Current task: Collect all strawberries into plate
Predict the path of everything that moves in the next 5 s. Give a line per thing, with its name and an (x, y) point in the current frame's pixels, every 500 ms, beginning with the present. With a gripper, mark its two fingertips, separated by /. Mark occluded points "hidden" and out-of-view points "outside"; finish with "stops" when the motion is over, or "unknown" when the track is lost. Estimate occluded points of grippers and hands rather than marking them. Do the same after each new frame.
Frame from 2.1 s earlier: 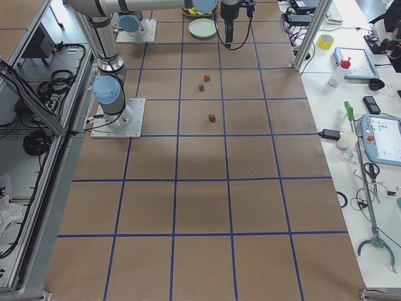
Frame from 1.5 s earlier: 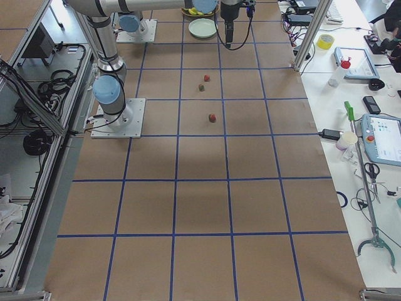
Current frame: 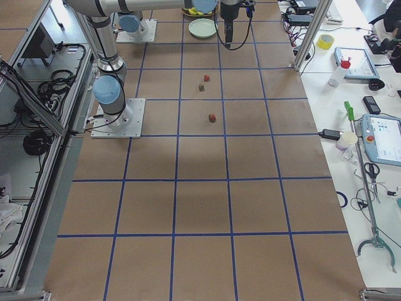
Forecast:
robot's right gripper: (227, 35)/(228, 47) (226, 34)/(227, 47) (226, 34)/(227, 47) (224, 36)/(225, 48) (217, 45)/(220, 56) (211, 60)/(215, 70) (203, 68)/(207, 78) (201, 73)/(203, 80) (203, 75)/(205, 81) stops

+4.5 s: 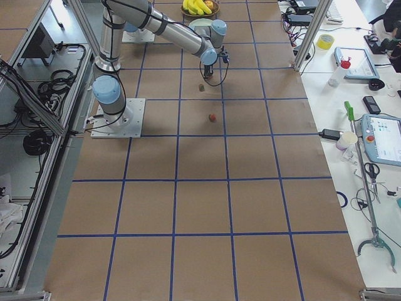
red strawberry: (207, 78) (208, 77) (209, 77) hidden hidden hidden hidden (206, 56) hidden hidden hidden
robot's right gripper: (205, 76)/(206, 79) (206, 75)/(207, 80) (209, 75)/(210, 79) (211, 72)/(211, 75) (213, 57)/(213, 61) (207, 52)/(207, 56) (207, 50)/(207, 59) (210, 51)/(211, 62) (207, 75)/(205, 85) (202, 82)/(200, 93) (201, 86)/(200, 91)

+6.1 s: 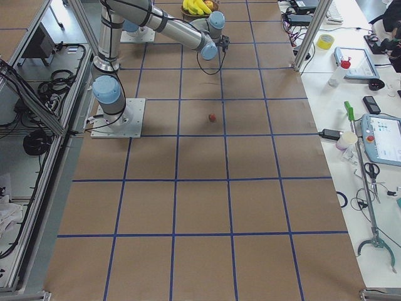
robot's right gripper: (207, 55)/(207, 60) (208, 52)/(207, 62) (211, 52)/(210, 64) (215, 57)/(214, 68) (217, 59)/(216, 69) (224, 74)/(222, 85) (223, 92)/(221, 104) (215, 106)/(214, 117) (215, 109)/(215, 120) (210, 114)/(210, 123) (212, 115)/(212, 120)

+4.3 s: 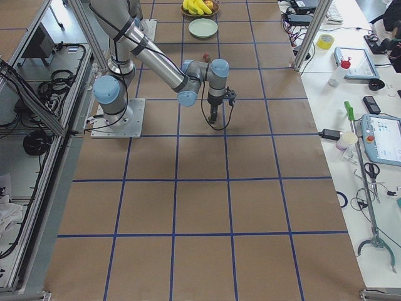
red strawberry: (212, 117) (212, 117) hidden hidden hidden hidden (212, 52) stops
robot's left gripper: outside outside outside outside outside outside outside outside outside outside outside/(217, 5)
robot's right gripper: (213, 112)/(212, 123) (211, 117)/(211, 122) (213, 104)/(213, 109) (214, 69)/(212, 73) (213, 49)/(211, 54) (212, 48)/(210, 53) (212, 47)/(209, 56) (214, 46)/(211, 56) (221, 46)/(218, 57) (220, 40)/(219, 51) (216, 28)/(214, 39)

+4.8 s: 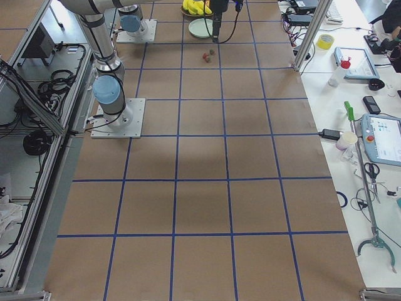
robot's left gripper: outside (217, 12)/(223, 19) (217, 29)/(224, 36) (213, 38)/(221, 45) (213, 45)/(221, 51) (212, 47)/(220, 53) (212, 49)/(217, 54) (211, 50)/(215, 53) (209, 49)/(216, 55) (209, 51)/(213, 55) (211, 50)/(214, 52)
robot's right gripper: (216, 31)/(215, 42) (218, 26)/(217, 37) stops

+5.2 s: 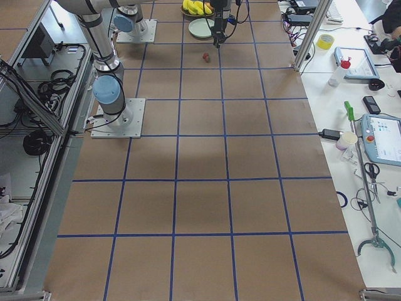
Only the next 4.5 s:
red strawberry: (217, 46) hidden hidden hidden hidden (211, 28) hidden hidden hidden hidden
robot's left gripper: (214, 46)/(217, 48) (214, 25)/(217, 28) (205, 15)/(207, 18) (202, 19)/(204, 22) (203, 18)/(206, 24) (211, 19)/(215, 26) (212, 30)/(215, 38) (209, 41)/(211, 48) (208, 47)/(208, 53) (206, 50)/(206, 56)

